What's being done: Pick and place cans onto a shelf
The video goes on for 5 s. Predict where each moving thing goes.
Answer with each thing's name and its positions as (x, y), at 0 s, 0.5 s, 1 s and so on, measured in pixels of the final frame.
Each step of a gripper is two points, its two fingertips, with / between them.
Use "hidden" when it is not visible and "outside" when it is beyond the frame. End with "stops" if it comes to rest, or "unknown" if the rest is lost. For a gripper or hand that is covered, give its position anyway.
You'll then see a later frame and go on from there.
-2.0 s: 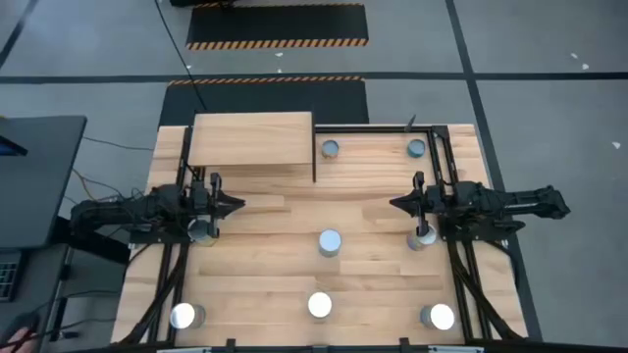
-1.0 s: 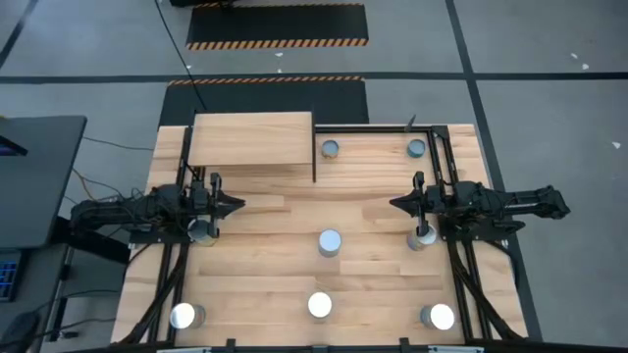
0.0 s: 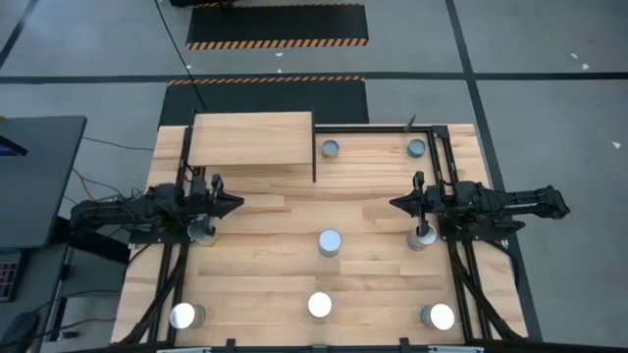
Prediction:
robot's left gripper: (244, 201)/(244, 203) (234, 233)/(234, 233) (205, 232)/(205, 233) (192, 218)/(195, 226) (189, 220)/(202, 240) (193, 220)/(210, 237) (198, 216)/(217, 232) (190, 216)/(208, 233) (192, 219)/(211, 234) (193, 225)/(212, 241) (205, 230)/(218, 244)

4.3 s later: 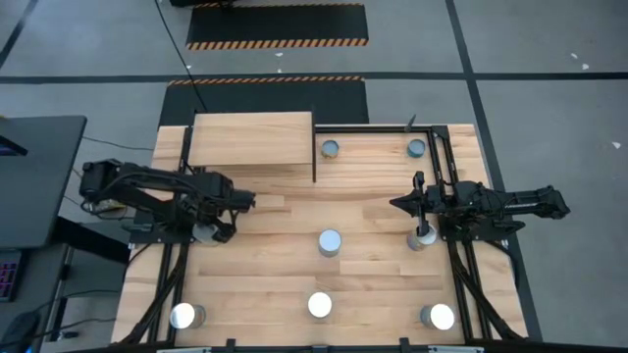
yellow-labelled can: (207, 232) (211, 231) (228, 207) (264, 151) (262, 126) (246, 125) (228, 128) (216, 136) stops
robot's left gripper: (194, 225)/(213, 240) (197, 228)/(211, 243) (225, 205)/(232, 224) (255, 133)/(259, 154) (247, 110)/(250, 132) (236, 112)/(237, 134) (203, 109)/(207, 131) (200, 123)/(204, 143) (202, 122)/(206, 145) stops
robot's right gripper: (389, 202)/(389, 201) (389, 202)/(389, 201) (389, 202)/(389, 201) (389, 201)/(389, 201) (395, 190)/(395, 189) (400, 184)/(401, 184) (394, 178)/(394, 177) (388, 179)/(388, 178) (387, 180)/(388, 172) stops

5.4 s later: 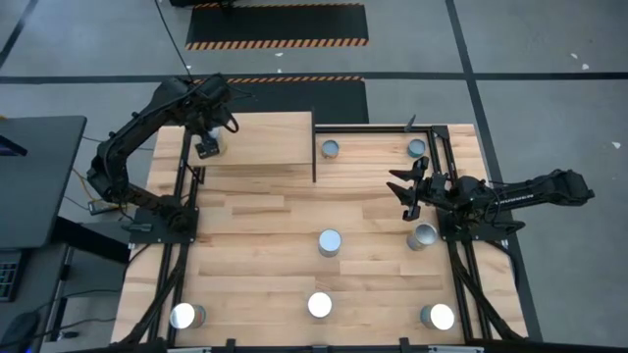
yellow-labelled can: (213, 137) (213, 137) (213, 137) (212, 136) (210, 131) (209, 126) (208, 122) stops
robot's left gripper: (200, 125)/(208, 146) (199, 109)/(212, 130) (218, 145)/(236, 152) (212, 141)/(226, 144) (207, 132)/(222, 135) (223, 141)/(237, 143) (213, 133)/(227, 134) (214, 132)/(228, 133) (231, 142)/(243, 145) (286, 212)/(289, 229) (303, 259)/(301, 287)
robot's right gripper: (386, 182)/(389, 171) (386, 182)/(389, 171) (386, 182)/(388, 171) (384, 183)/(387, 172) (383, 184)/(386, 173) (382, 185)/(384, 174) (382, 185)/(384, 174) (382, 185)/(384, 174) (378, 187)/(381, 176) (361, 203)/(363, 191) (359, 242)/(357, 229)

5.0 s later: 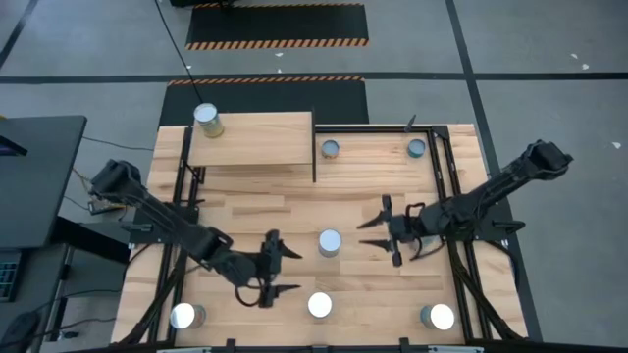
purple-labelled can: (422, 236) (422, 236) (422, 236) (422, 236) (422, 236) (422, 236) (422, 236) (422, 236) (413, 232) (376, 216) (335, 200)
robot's left gripper: (303, 259)/(301, 287) (321, 286)/(321, 315) (314, 269)/(316, 298) (307, 235)/(312, 260) (303, 196)/(309, 223) (309, 207)/(314, 233) (308, 208)/(313, 235) (297, 211)/(302, 238) (279, 218)/(285, 242) (261, 217)/(271, 238) (250, 205)/(260, 225)
robot's right gripper: (359, 242)/(357, 229) (367, 257)/(364, 244) (366, 248)/(365, 234) (394, 241)/(392, 224) (426, 233)/(426, 208) (426, 241)/(427, 218) (426, 243)/(426, 220) (423, 245)/(427, 223) (422, 244)/(425, 225) (377, 218)/(377, 197) (339, 210)/(340, 190)

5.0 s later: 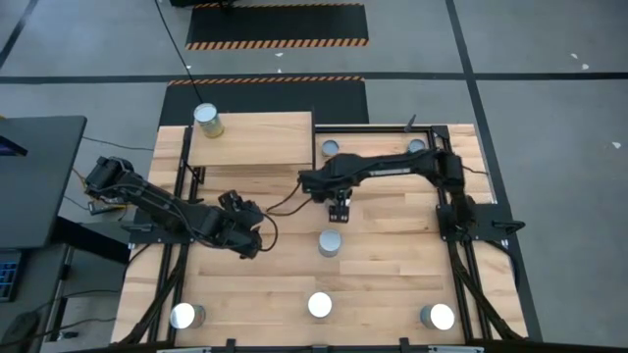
purple-labelled can: (335, 200) (333, 210) (334, 213) (334, 213) (334, 213) (325, 213) (323, 213) (323, 213) (322, 214) (322, 214) (308, 203)
robot's left gripper: (250, 205)/(260, 225) (244, 202)/(254, 223) (243, 199)/(253, 220) (245, 190)/(257, 211) (289, 185)/(297, 209) (312, 178)/(318, 200) (319, 195)/(323, 216) (326, 196)/(330, 217) (326, 198)/(330, 219) (323, 200)/(327, 221) (318, 195)/(321, 215)
robot's right gripper: (339, 210)/(340, 190) (332, 220)/(332, 199) (327, 223)/(326, 203) (329, 222)/(327, 199) (358, 209)/(355, 185) (340, 211)/(339, 189) (354, 214)/(353, 191) (358, 212)/(358, 189) (359, 212)/(360, 190) (359, 213)/(360, 190) (362, 209)/(363, 186)

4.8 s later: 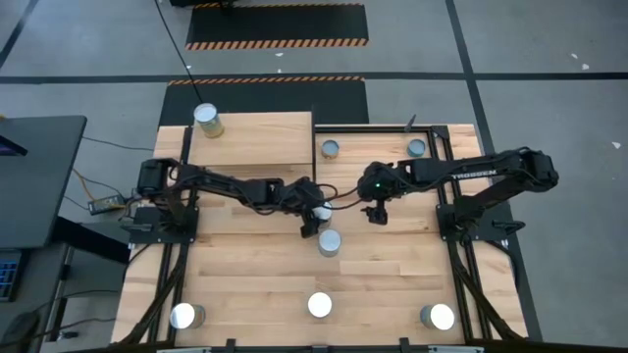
purple-labelled can: (322, 214) (286, 186) (246, 161) (220, 146) (216, 144) (213, 142) (214, 144) (214, 145) (213, 145) (212, 145) (208, 144)
robot's left gripper: (323, 201)/(327, 220) (287, 172)/(290, 194) (228, 140)/(240, 159) (208, 135)/(227, 146) (207, 136)/(227, 146) (204, 126)/(225, 136) (237, 140)/(255, 153) (229, 147)/(250, 158) (207, 157)/(229, 167) (226, 139)/(249, 148) (212, 143)/(235, 153)

